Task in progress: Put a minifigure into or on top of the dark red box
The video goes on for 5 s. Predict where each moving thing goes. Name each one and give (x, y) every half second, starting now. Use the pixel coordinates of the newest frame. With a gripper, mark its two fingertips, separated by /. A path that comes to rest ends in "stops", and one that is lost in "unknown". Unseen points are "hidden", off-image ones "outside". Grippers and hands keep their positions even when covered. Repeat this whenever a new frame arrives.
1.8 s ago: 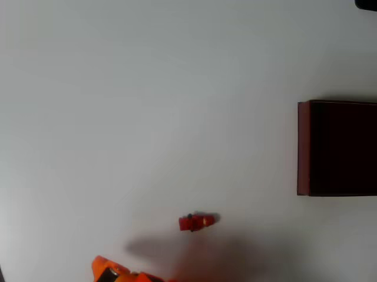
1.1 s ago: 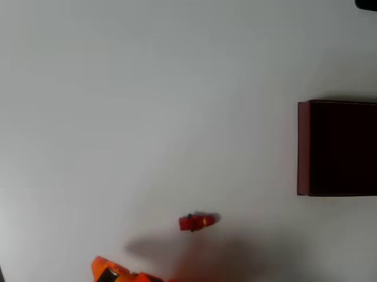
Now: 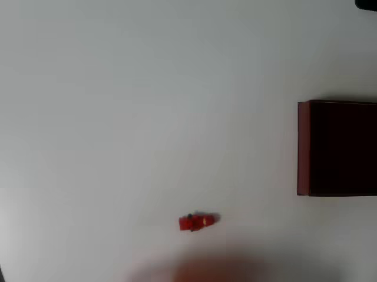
gripper: outside outside outside (127, 263)/(129, 252) (165, 236)/(179, 226) (163, 238)/(182, 240) (183, 220)/(201, 234) (174, 216)/(186, 235) (168, 210)/(175, 228) (175, 219)/(180, 238) (173, 212)/(178, 231)

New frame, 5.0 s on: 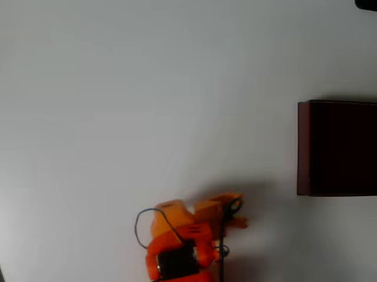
gripper: (173, 212)/(178, 231) (180, 209)/(184, 226) (183, 207)/(187, 223) (188, 208)/(190, 217) (186, 200)/(188, 211) (198, 190)/(200, 201) (212, 203)/(214, 214) (210, 220)/(211, 233) (213, 213)/(213, 225) (218, 226)/(218, 239) (206, 231)/(206, 245)

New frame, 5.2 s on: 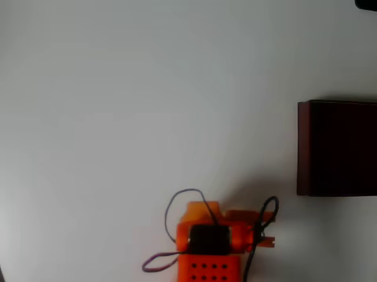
gripper: (199, 227)/(199, 241) (197, 224)/(198, 240) (209, 214)/(213, 229) (212, 239)/(220, 256) (216, 244)/(226, 259) (228, 236)/(239, 247) (265, 224)/(278, 235) (242, 227)/(256, 238) (251, 228)/(264, 239) (251, 232)/(264, 243) (246, 226)/(261, 238)

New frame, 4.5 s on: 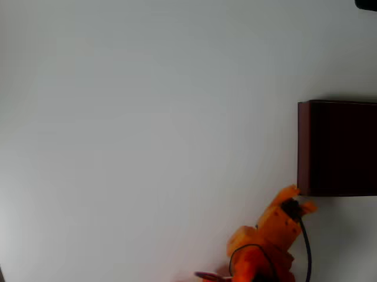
red minifigure: hidden hidden hidden (247, 224) (249, 226) hidden hidden (345, 151) (343, 154) (341, 157) (339, 160)
gripper: (251, 232)/(264, 243) (246, 226)/(261, 238) (242, 222)/(252, 231) (239, 221)/(245, 226) (243, 224)/(248, 228) (304, 193)/(311, 196) (335, 169)/(346, 173) (313, 143)/(330, 139) (198, 170)/(198, 170) (98, 254)/(98, 254) outside

